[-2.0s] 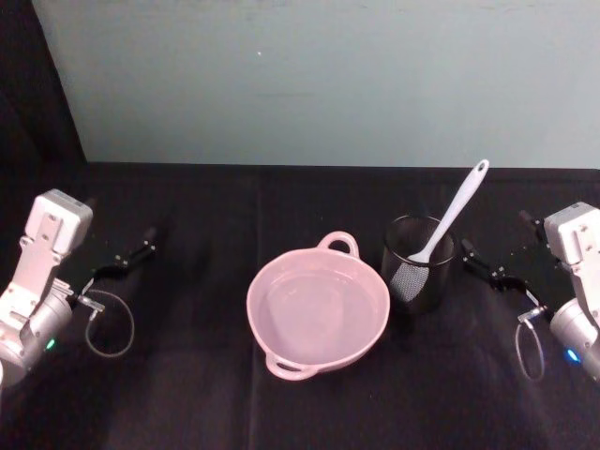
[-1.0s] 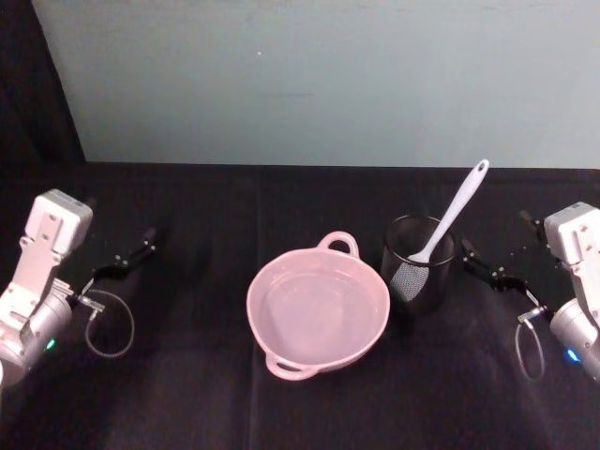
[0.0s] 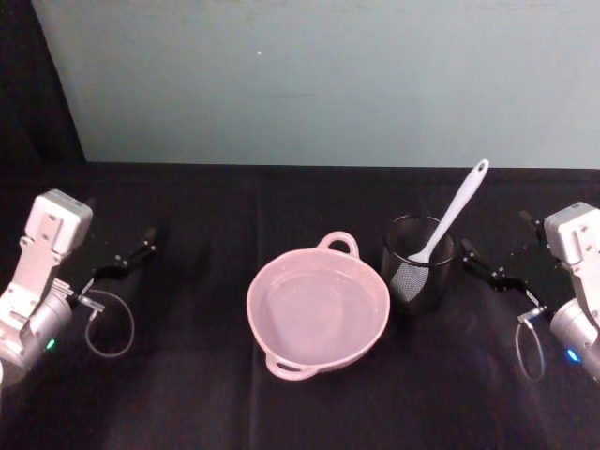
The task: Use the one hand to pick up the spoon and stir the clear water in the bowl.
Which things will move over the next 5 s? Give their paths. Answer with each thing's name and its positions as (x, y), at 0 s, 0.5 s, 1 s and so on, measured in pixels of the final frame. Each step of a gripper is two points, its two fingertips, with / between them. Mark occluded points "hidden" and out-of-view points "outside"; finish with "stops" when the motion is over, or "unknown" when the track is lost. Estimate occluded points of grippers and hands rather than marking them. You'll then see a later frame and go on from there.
white spatula spoon: (440, 233) (440, 233) (440, 233) (440, 233) (440, 233) (440, 233) (440, 233) (440, 233) (438, 233) (440, 194) (442, 161)
robot's right gripper: (468, 248)/(521, 220) (468, 248)/(521, 220) (468, 248)/(521, 220) (470, 250)/(524, 222) (490, 236)/(546, 224) (473, 200)/(509, 206) (448, 185)/(474, 196) (447, 186)/(464, 193) (456, 193)/(462, 194) (454, 172)/(460, 170) (447, 120)/(453, 117)

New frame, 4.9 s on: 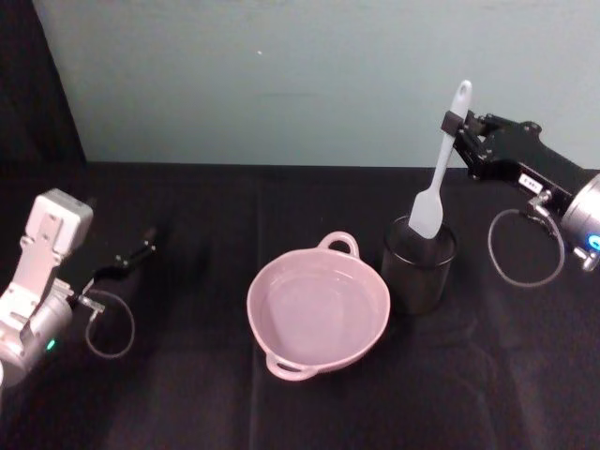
white spatula spoon: (442, 161) (442, 159) (435, 158) (373, 164) (311, 201) (296, 238) (316, 246) (338, 250) (301, 252) (321, 240) (345, 241)
robot's right gripper: (448, 124)/(454, 120) (447, 121)/(454, 118) (447, 123)/(453, 119) (359, 122)/(365, 117) (302, 179)/(307, 174) (289, 211)/(295, 205) (316, 203)/(322, 199) (330, 223)/(336, 218) (283, 230)/(289, 224) (317, 205)/(323, 201) (345, 210)/(352, 205)

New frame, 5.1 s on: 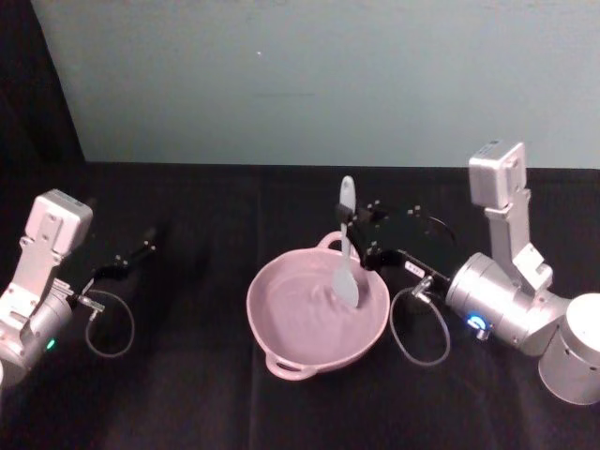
white spatula spoon: (346, 243) (296, 259) (293, 241) (337, 233) (327, 247) (300, 247) (321, 236) (358, 233) (299, 255) (288, 241) (335, 230)
robot's right gripper: (340, 215)/(346, 210) (288, 232)/(294, 226) (289, 211)/(295, 206) (340, 199)/(347, 195) (312, 225)/(318, 220) (275, 225)/(281, 219) (315, 202)/(321, 198) (355, 202)/(361, 197) (293, 227)/(300, 222) (283, 210)/(289, 205) (345, 188)/(351, 184)

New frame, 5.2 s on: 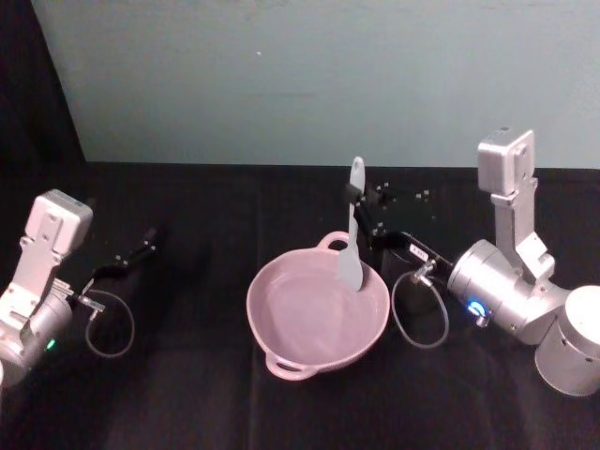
white spatula spoon: (353, 226) (311, 246) (280, 236) (294, 244) (307, 252) (290, 250) (304, 233) (314, 229) (299, 238) (283, 247) (338, 193)
robot's right gripper: (350, 195)/(356, 190) (293, 228)/(300, 222) (273, 207)/(279, 201) (326, 193)/(333, 188) (326, 215)/(332, 210) (273, 227)/(279, 221) (292, 197)/(299, 193) (345, 194)/(351, 189) (309, 219)/(316, 213) (272, 224)/(278, 218) (318, 157)/(325, 151)

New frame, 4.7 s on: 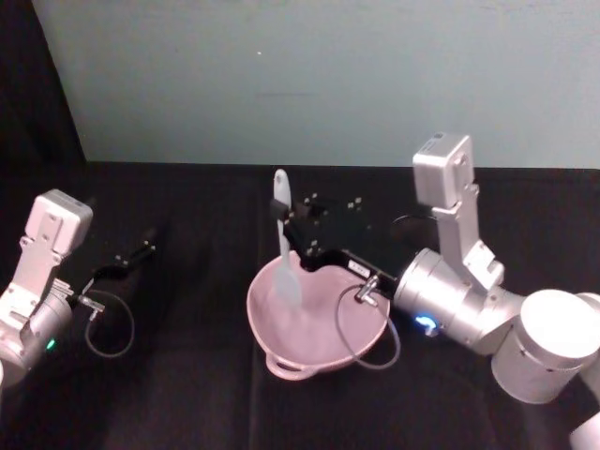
white spatula spoon: (284, 239) (374, 162) (433, 140) (441, 178) (431, 215) (428, 232) (433, 235) (438, 236) stops
robot's right gripper: (276, 208)/(283, 202) (367, 116)/(374, 110) (453, 89)/(459, 86) (454, 139)/(459, 137) (438, 184)/(443, 182) (440, 196)/(445, 195) (445, 205)/(458, 203) (443, 217)/(473, 215) (460, 228)/(504, 215) (485, 254)/(536, 226) (476, 241)/(526, 215)

